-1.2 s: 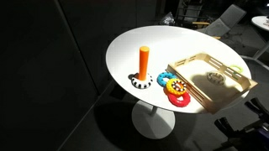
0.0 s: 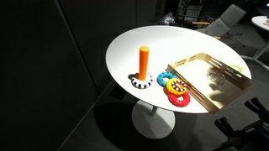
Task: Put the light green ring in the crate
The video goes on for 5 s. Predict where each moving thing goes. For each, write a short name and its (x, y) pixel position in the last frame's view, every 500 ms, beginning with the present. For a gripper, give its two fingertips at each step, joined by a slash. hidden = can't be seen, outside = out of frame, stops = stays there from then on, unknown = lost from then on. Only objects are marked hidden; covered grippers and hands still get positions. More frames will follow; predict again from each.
gripper: outside outside outside outside outside outside/(266, 39) outside/(254, 48) (265, 56)/(246, 54) (264, 57)/(245, 55) (256, 62)/(238, 60) (247, 65)/(230, 64)

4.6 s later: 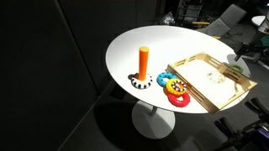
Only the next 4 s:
light green ring: (236, 69) (236, 69) (236, 69) (236, 69) (236, 67) (232, 61) (226, 57) (217, 59) (205, 64)
gripper: (254, 62)/(236, 61) (246, 66)/(229, 64) (247, 69)/(229, 67) (244, 69)/(228, 67) (241, 67)/(228, 65) (240, 61)/(227, 59) (230, 56)/(218, 54) (224, 59)/(212, 56) (229, 63)/(212, 60)

